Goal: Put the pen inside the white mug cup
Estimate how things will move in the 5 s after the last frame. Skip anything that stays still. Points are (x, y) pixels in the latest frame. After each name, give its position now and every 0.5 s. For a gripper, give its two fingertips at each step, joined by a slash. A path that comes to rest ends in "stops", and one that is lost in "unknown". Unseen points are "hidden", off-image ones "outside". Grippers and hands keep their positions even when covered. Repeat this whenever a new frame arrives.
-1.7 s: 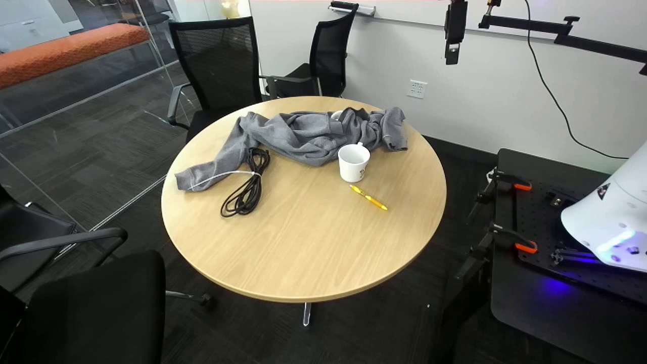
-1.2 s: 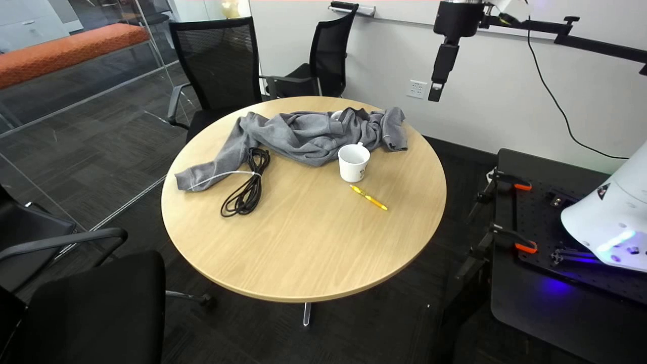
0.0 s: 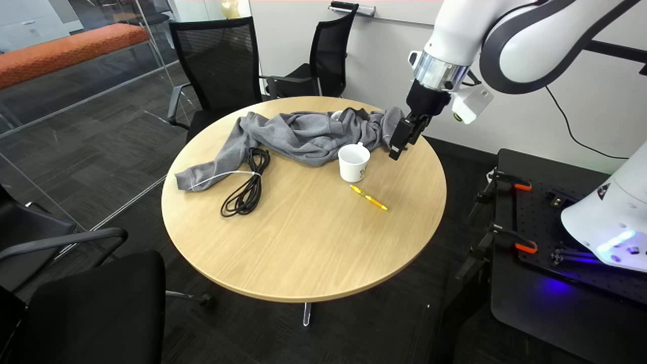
gripper: (409, 142)/(394, 156) (394, 153)/(377, 167) (391, 158)/(374, 173) (392, 163)/(374, 178) (382, 175)/(365, 190) (376, 182)/(358, 197) (371, 185)/(354, 200) (366, 190)/(352, 201) (359, 192)/(356, 195) stops

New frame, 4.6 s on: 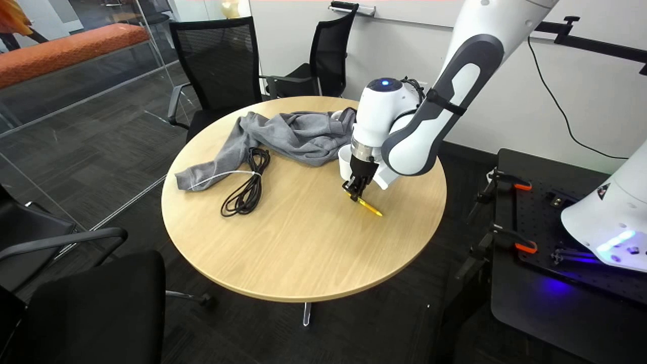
yellow pen: (364, 203) (372, 191) (395, 170) (395, 151) (379, 143) (370, 135) (366, 127) (358, 126) (357, 132) (360, 137) (358, 142)
gripper: (357, 195)/(354, 198) (362, 187)/(359, 190) (384, 168)/(383, 172) (391, 143)/(389, 147) (369, 138)/(365, 141) (365, 121)/(361, 123) (364, 117)/(359, 119) (355, 111)/(350, 112) (357, 118)/(352, 118) (362, 121)/(357, 121) (361, 124)/(356, 125)

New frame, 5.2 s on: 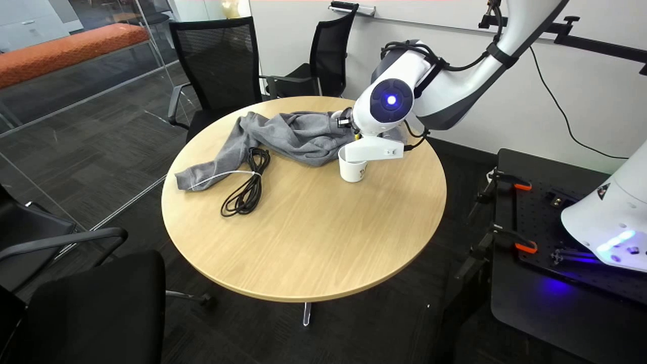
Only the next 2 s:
gripper: (359, 126)/(354, 126) (353, 133)/(348, 133) (357, 129)/(336, 130) (361, 110)/(331, 107) (367, 81)/(335, 72)

